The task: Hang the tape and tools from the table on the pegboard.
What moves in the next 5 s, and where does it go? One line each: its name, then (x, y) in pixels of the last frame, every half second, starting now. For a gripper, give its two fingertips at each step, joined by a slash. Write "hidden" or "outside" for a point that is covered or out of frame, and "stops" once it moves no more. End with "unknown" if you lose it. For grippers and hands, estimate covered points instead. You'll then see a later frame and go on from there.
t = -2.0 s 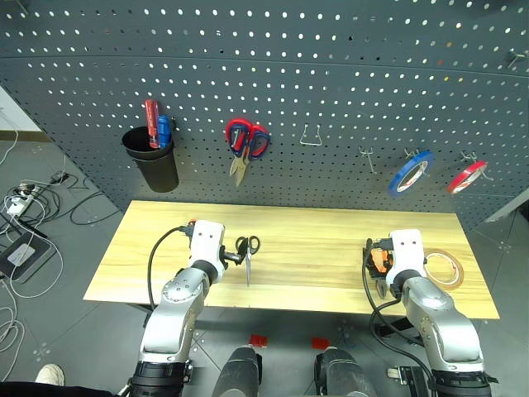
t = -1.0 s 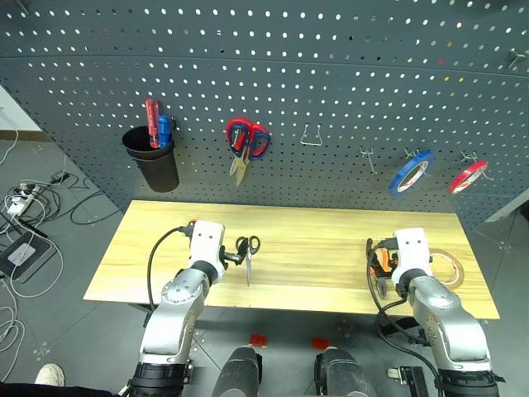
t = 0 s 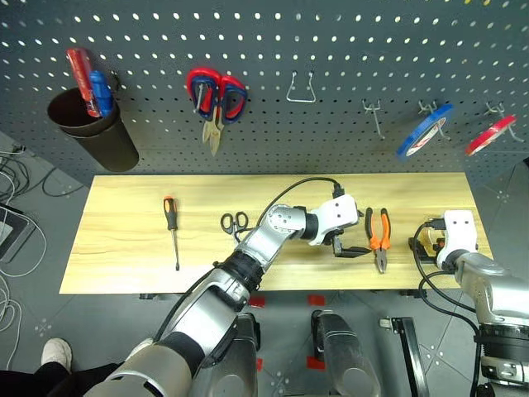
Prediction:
yellow tape roll: (439, 242) (441, 238) (442, 237) (427, 203) (391, 181) (371, 167) (369, 168) (365, 157) (366, 146) (367, 134) (368, 137)
orange-handled pliers: (379, 238) (380, 236) (380, 236) (379, 243) (379, 264) (380, 266) (380, 266) (379, 260) (379, 250) (380, 243) (375, 236)
small black scissors: (235, 233) (234, 229) (234, 229) (239, 237) (247, 253) (249, 254) (248, 255) (244, 251) (240, 243) (236, 236) (237, 237)
orange and black screwdriver: (173, 231) (171, 227) (171, 227) (178, 234) (193, 246) (193, 247) (193, 249) (187, 245) (180, 239) (175, 234) (176, 234)
left gripper: (364, 215)/(372, 251) (376, 215)/(382, 251) (374, 214)/(380, 250) (336, 195)/(354, 230) (281, 180)/(312, 204) (300, 174)/(331, 199) (302, 188)/(330, 215) (302, 217)/(322, 247) (305, 222)/(321, 254) (308, 224)/(321, 258) (305, 220)/(319, 253)
right gripper: (411, 240)/(455, 240) (413, 236)/(451, 237) (435, 238)/(442, 238) (418, 222)/(426, 221) (363, 203)/(371, 196) (348, 194)/(361, 185) (349, 218)/(377, 200) (356, 232)/(392, 220) (359, 235)/(398, 228) (363, 233)/(399, 231) (365, 227)/(386, 225)

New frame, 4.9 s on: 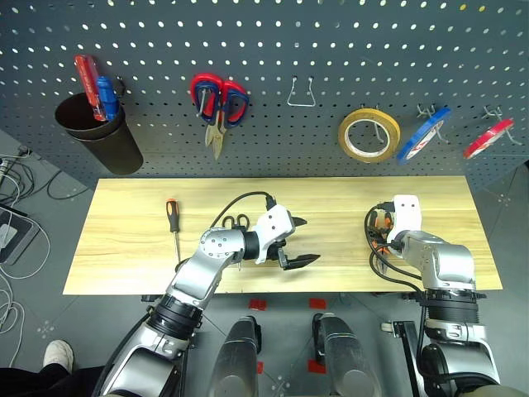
yellow tape roll: (369, 135) (365, 145) (368, 157) (376, 170) (372, 169) (369, 168) (369, 164) (371, 148) (377, 134) (380, 128) (380, 127)
orange-handled pliers: (381, 241) (351, 217) (323, 163) (312, 94) (325, 94) (320, 118) (316, 113) (315, 90) (318, 69) (319, 58) (318, 56)
small black scissors: (236, 236) (239, 242) (245, 248) (252, 253) (249, 253) (247, 254) (246, 252) (242, 241) (239, 233) (240, 229) (235, 227)
orange and black screwdriver: (175, 233) (179, 239) (181, 242) hidden hidden hidden (190, 247) (183, 237) (178, 228) (175, 224) (174, 224)
left gripper: (308, 222)/(321, 256) (294, 212)/(314, 244) (269, 188)/(300, 213) (250, 148)/(287, 166) (266, 135)/(297, 153) (262, 144)/(295, 163) (247, 182)/(283, 199) (228, 227)/(266, 236) (217, 241)/(254, 246) (225, 237)/(244, 240) (228, 234)/(235, 236)
right gripper: (372, 232)/(393, 231) (337, 209)/(362, 201) (305, 156)/(337, 143) (290, 88)/(329, 73) (306, 88)/(344, 75) (303, 116)/(343, 103) (297, 178)/(328, 154) (292, 242)/(308, 206) (287, 263)/(299, 223) (284, 255)/(297, 215) (285, 247)/(299, 209)

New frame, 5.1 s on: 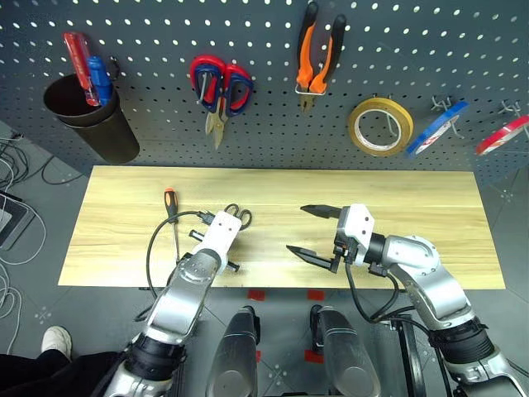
yellow tape roll: (380, 127) (379, 149) (374, 174) (367, 179) (366, 179) (364, 179) (361, 179) (365, 168) (373, 150) (381, 132) (378, 131)
orange-handled pliers: (318, 56) (325, 89) (326, 126) (321, 133) (321, 133) (318, 133) (314, 132) (315, 116) (319, 90) (322, 64) (319, 62)
small black scissors: (232, 227) (232, 199) (232, 156) (244, 156) (245, 166) (247, 168) (244, 165) (239, 152) (232, 132) (224, 112) (221, 109)
orange and black screwdriver: (174, 224) (185, 232) hidden hidden hidden hidden (193, 257) (190, 250) (183, 237) (177, 224) (181, 227)
left gripper: (226, 233)/(234, 236) (225, 206)/(231, 208) (227, 164)/(232, 165) (236, 165)/(241, 166) (237, 175)/(242, 177) (239, 178)/(244, 180) (222, 183)/(250, 195) (199, 196)/(236, 207) (179, 201)/(217, 207) (159, 207)/(198, 208) (170, 213)/(193, 215)
right gripper: (286, 246)/(300, 208) (301, 224)/(321, 186) (304, 209)/(324, 167) (306, 205)/(328, 165) (308, 202)/(331, 162) (310, 200)/(333, 161) (312, 204)/(336, 164) (298, 214)/(321, 174) (275, 227)/(295, 188) (253, 240)/(270, 201) (255, 236)/(273, 198)

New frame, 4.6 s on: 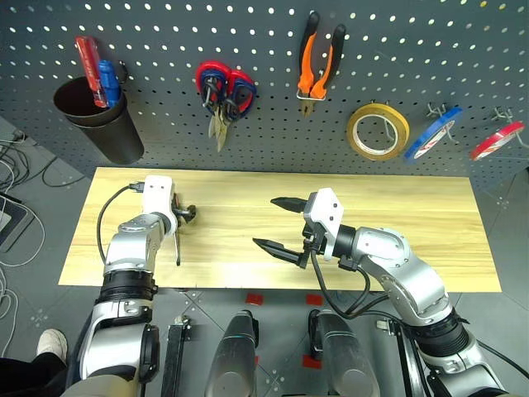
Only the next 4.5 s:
yellow tape roll: (378, 131) (378, 131) (379, 130) (384, 145) (388, 159) (387, 163) (385, 162) (383, 164) (380, 167) (377, 170)
orange-handled pliers: (318, 64) (319, 62) (321, 60) (328, 80) (336, 100) (336, 104) (334, 105) (332, 109) (331, 115) (330, 121)
small black scissors: (222, 111) (221, 109) (221, 107) (236, 119) (252, 132) (254, 136) (252, 136) (252, 140) (254, 145) (256, 150)
orange and black screwdriver: (175, 225) (183, 227) (196, 235) (179, 154) (161, 74) (144, 50) (142, 77) (146, 102) (153, 113) (160, 125)
left gripper: (158, 208)/(193, 209) (173, 214)/(194, 216) (193, 223)/(202, 226) (175, 141)/(185, 143) (157, 59)/(168, 61) (138, 32)/(150, 34) (135, 56)/(146, 57) (146, 98)/(170, 101) (166, 141)/(212, 146) (186, 184)/(254, 192)
right gripper: (253, 239)/(270, 201) (255, 235)/(273, 197) (261, 229)/(280, 194) (262, 199)/(285, 164) (262, 168)/(291, 134) (263, 158)/(294, 125) (260, 161)/(291, 128) (271, 173)/(302, 142) (292, 185)/(324, 161) (314, 198)/(345, 179)

